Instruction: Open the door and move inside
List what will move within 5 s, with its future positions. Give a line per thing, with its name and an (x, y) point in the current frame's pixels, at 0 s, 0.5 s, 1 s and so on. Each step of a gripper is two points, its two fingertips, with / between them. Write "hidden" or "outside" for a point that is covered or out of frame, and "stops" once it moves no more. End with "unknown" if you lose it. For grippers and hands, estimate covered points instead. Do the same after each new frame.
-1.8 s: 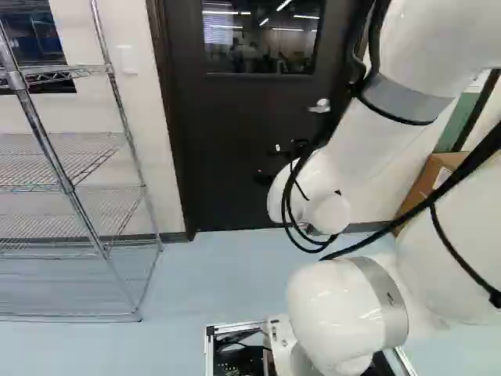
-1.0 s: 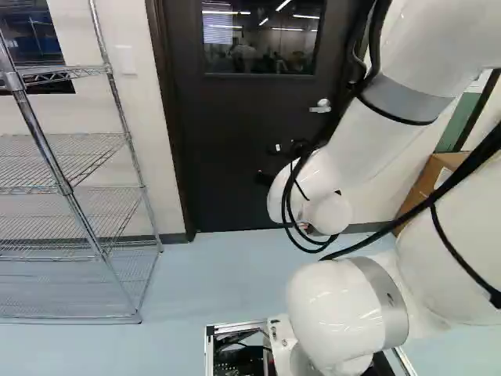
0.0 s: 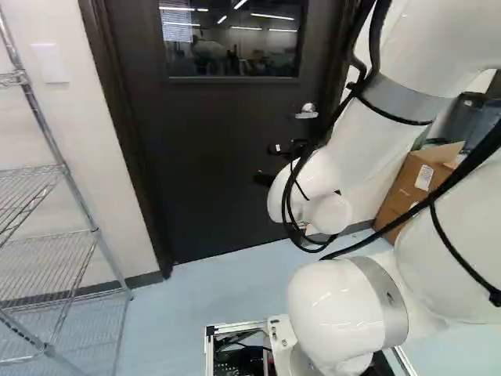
dark door with window: (229, 121) (203, 129) (193, 133) stops
robot's right gripper: (259, 170)/(293, 169) (259, 170)/(293, 169) (259, 169)/(293, 168) (258, 164)/(291, 162) (258, 152)/(291, 151) (258, 142)/(291, 140) (255, 130)/(288, 125) (250, 119)/(282, 110) (250, 113)/(280, 102) (251, 119)/(279, 109) (250, 127)/(278, 117)

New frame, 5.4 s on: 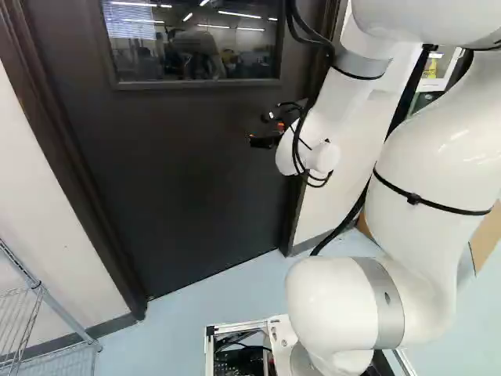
robot's right gripper: (251, 134)/(278, 125) (252, 146)/(279, 137) (252, 150)/(280, 141) (252, 143)/(281, 133) (253, 134)/(282, 124) (252, 123)/(282, 113) (256, 115)/(284, 105) (254, 122)/(282, 113) (254, 130)/(281, 122) (253, 138)/(280, 130) (247, 143)/(272, 134)

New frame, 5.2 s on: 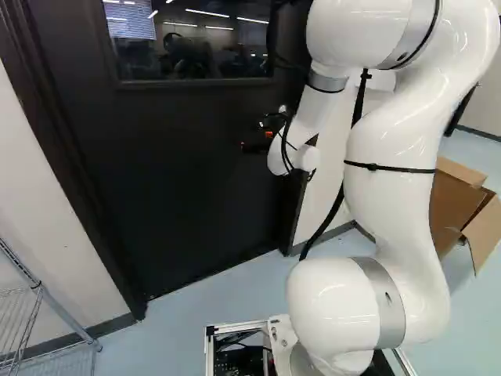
dark door with window: (189, 131) (184, 128) (179, 125) (177, 124) stops
robot's right gripper: (242, 142)/(266, 133) (230, 136)/(252, 126) (219, 131)/(240, 119) (224, 129)/(246, 118) (239, 128)/(263, 121) (249, 131)/(275, 126) (256, 136)/(283, 133) (263, 143)/(292, 142) (272, 151)/(303, 153) (276, 157)/(308, 160) (276, 157)/(308, 160)

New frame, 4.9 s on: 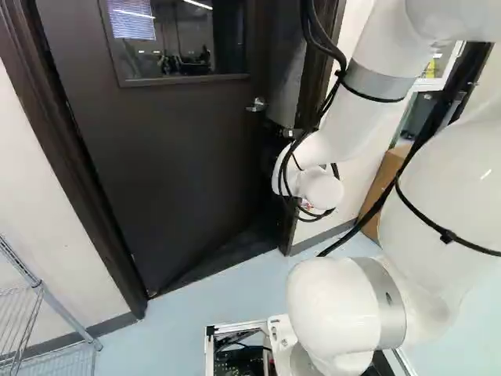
dark door with window: (177, 124) (163, 129) (157, 137) (159, 145) (166, 151) (171, 157) stops
robot's right gripper: (276, 157)/(308, 160) (276, 157)/(308, 160) (276, 157)/(308, 160) (276, 157)/(308, 160) (276, 157)/(308, 160) (276, 157)/(308, 160) (274, 156)/(307, 159) (270, 155)/(302, 158) (266, 153)/(297, 157) (259, 156)/(289, 159) (251, 156)/(282, 158)

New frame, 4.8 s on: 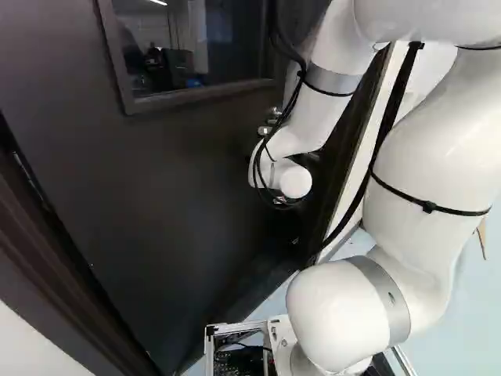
dark door with window: (171, 157) (168, 155) (164, 154) (160, 152) (157, 150) (153, 149) (148, 148) (142, 146) (137, 146) (132, 145) (127, 144)
robot's right gripper: (254, 156)/(285, 158) (246, 156)/(277, 158) (238, 157)/(269, 157) (230, 156)/(261, 156) (222, 154)/(253, 154) (213, 155)/(244, 153) (202, 156)/(234, 153) (192, 156)/(224, 153) (185, 156)/(217, 153) (177, 156)/(210, 154) (167, 156)/(200, 154)

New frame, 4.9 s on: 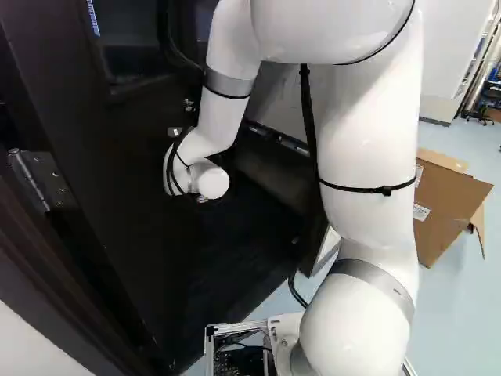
dark door with window: (128, 144) (120, 144) (111, 145) (101, 146) (92, 149) (82, 152) (76, 154) stops
robot's right gripper: (169, 156)/(202, 154) (158, 157)/(192, 154) (145, 158)/(180, 154) (133, 160)/(169, 154) (120, 161)/(156, 153) (110, 162)/(148, 152) (110, 162)/(148, 152) (110, 162)/(148, 152) (114, 162)/(151, 152) (123, 161)/(159, 151) (138, 157)/(173, 149)

